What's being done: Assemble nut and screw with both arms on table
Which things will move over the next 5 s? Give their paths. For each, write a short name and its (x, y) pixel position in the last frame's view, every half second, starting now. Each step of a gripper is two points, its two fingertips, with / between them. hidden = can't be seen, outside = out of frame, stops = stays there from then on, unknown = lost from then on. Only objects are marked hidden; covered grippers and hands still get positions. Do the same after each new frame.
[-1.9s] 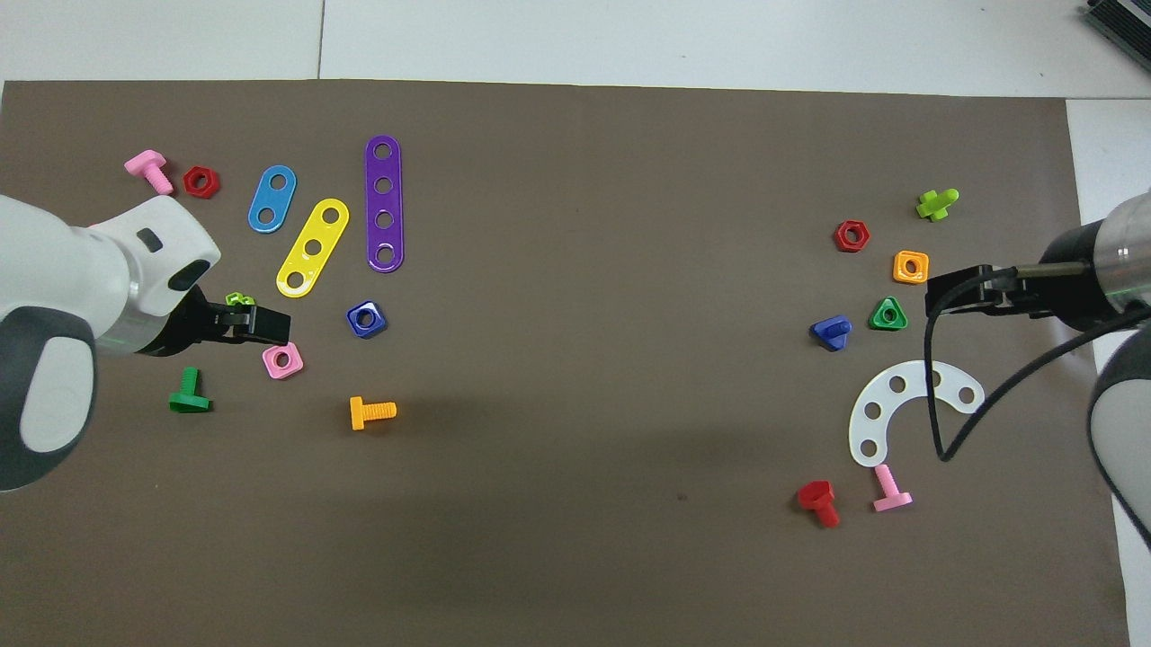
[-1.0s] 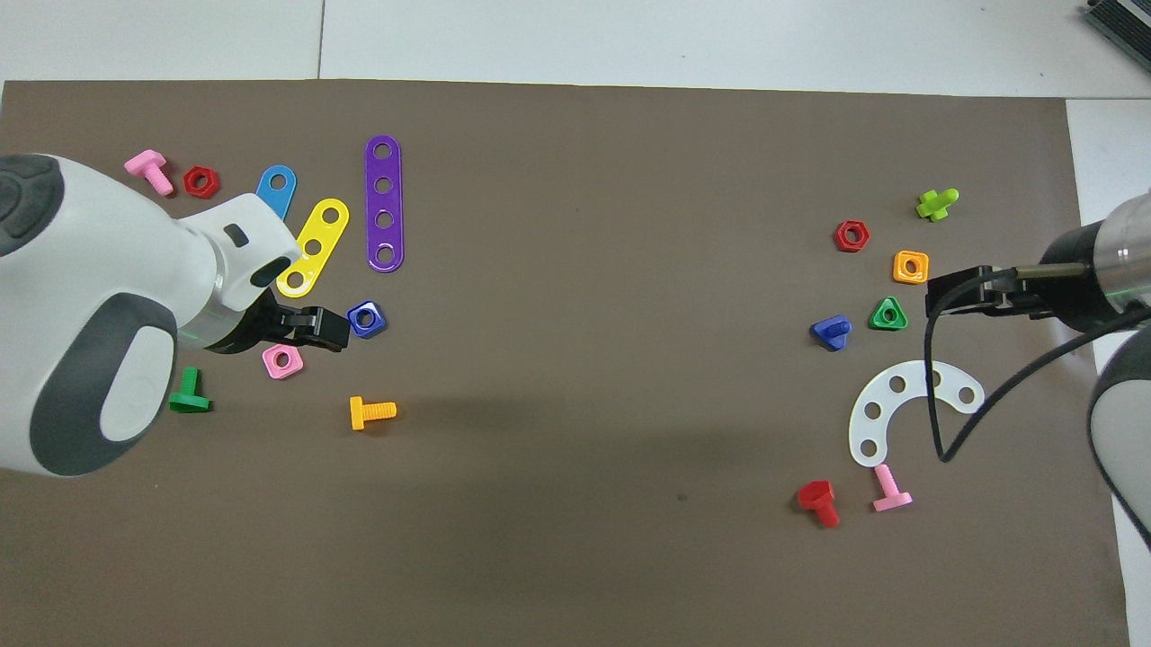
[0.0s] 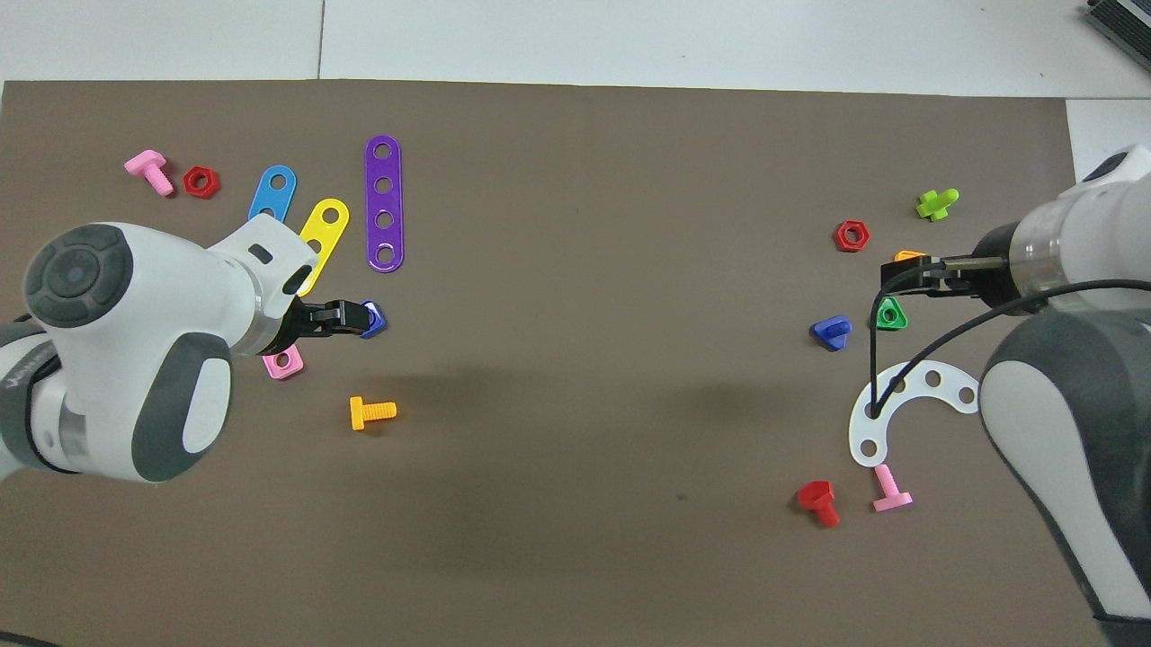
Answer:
blue triangle-head screw: (831, 332) (831, 332) (831, 332) (831, 332) (831, 332) (831, 332) (813, 334) (733, 342) (664, 358) hidden hidden
robot's left gripper: (354, 322)/(283, 330) (382, 321)/(320, 329) (390, 309)/(340, 331) (397, 316)/(359, 335) (385, 320)/(368, 328) (393, 319)/(362, 331) (390, 322)/(335, 314) (393, 318)/(344, 299) (384, 313)/(356, 301) (382, 319)/(353, 310) (398, 316)/(366, 314)
robot's right gripper: (972, 287)/(889, 285) (944, 288)/(867, 287) (942, 290)/(865, 288) (903, 283)/(836, 281) (870, 299)/(817, 299) (864, 320)/(824, 321) (834, 319)/(822, 319) (739, 332)/(726, 331) (664, 345)/(651, 342) (576, 359)/(563, 357) (566, 362)/(554, 360)

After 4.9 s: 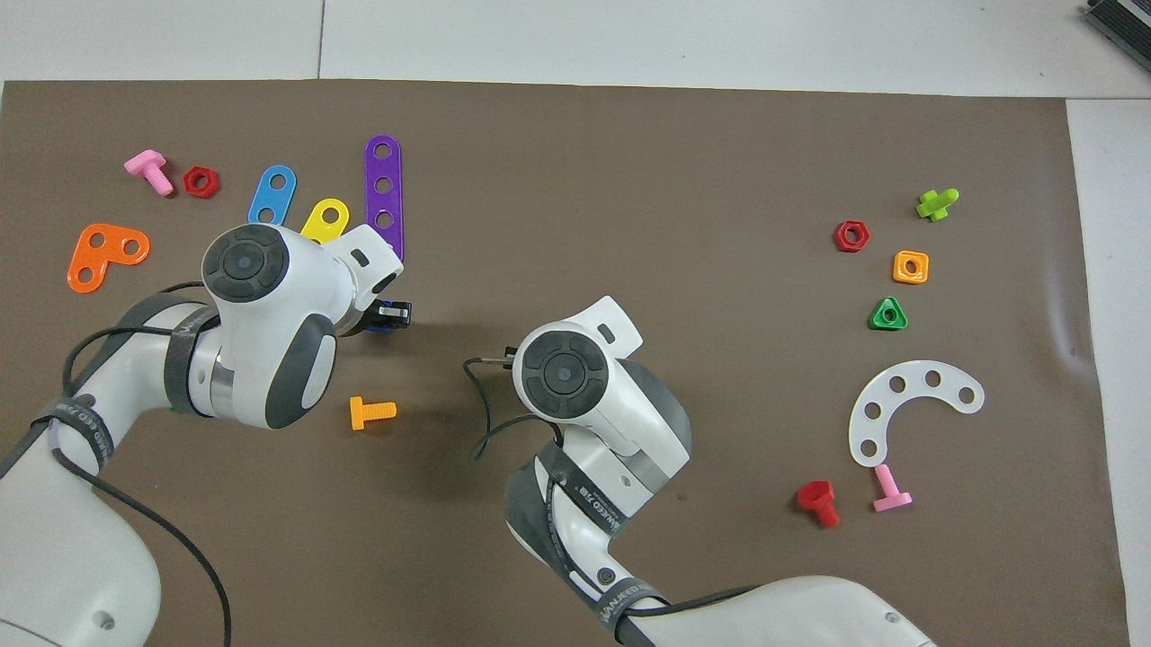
blue square nut: (381, 318) (425, 323) (500, 334) hidden hidden hidden hidden hidden (559, 376) stops
robot's left gripper: (393, 316)/(362, 314) (445, 314)/(413, 318) (514, 327)/(483, 335) (565, 347)/(533, 356) (579, 369)/(547, 377) (580, 369)/(548, 377) (578, 368)/(546, 376) (587, 365)/(536, 378) (551, 356)/(507, 362) (471, 355)/(425, 356) (338, 374)/(298, 373)
robot's right gripper: (565, 362)/(552, 360) (600, 344)/(553, 335) (712, 317)/(640, 304) (859, 308)/(777, 299) (905, 319)/(819, 312) (990, 312)/(897, 304) (1026, 291)/(929, 282) (1020, 293)/(922, 284) (1020, 292)/(922, 284) (1012, 293)/(914, 286) (1029, 292)/(936, 291)

